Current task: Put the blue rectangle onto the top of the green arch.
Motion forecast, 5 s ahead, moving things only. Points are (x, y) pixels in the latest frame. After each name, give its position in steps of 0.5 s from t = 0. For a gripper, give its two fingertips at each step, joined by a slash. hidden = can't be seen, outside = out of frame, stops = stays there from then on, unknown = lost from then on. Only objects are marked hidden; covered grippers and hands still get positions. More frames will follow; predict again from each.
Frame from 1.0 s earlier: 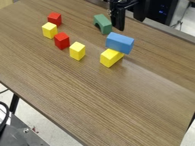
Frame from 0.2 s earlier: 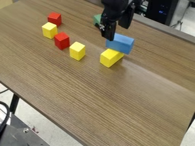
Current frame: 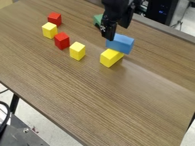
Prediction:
blue rectangular block: (120, 43) (120, 43) (120, 43) (119, 44) (118, 46) (120, 33) (119, 21) (113, 20) (114, 18) (110, 18) (107, 16)
black robot gripper: (108, 39)/(123, 27) (115, 38)/(128, 24) (121, 43)/(132, 31) (118, 44)/(128, 35) (115, 46)/(124, 38) (115, 34)/(124, 26) (113, 20)/(124, 14) (107, 19)/(120, 16) (108, 17)/(120, 14) (104, 16)/(116, 13) (101, 14)/(113, 11)

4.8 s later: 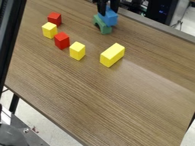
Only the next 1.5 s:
blue rectangular block: (108, 16) (106, 15) (104, 14) (104, 14)
black robot gripper: (102, 15)/(114, 12) (100, 13)/(112, 10) (98, 13)/(111, 10) (97, 13)/(110, 10)

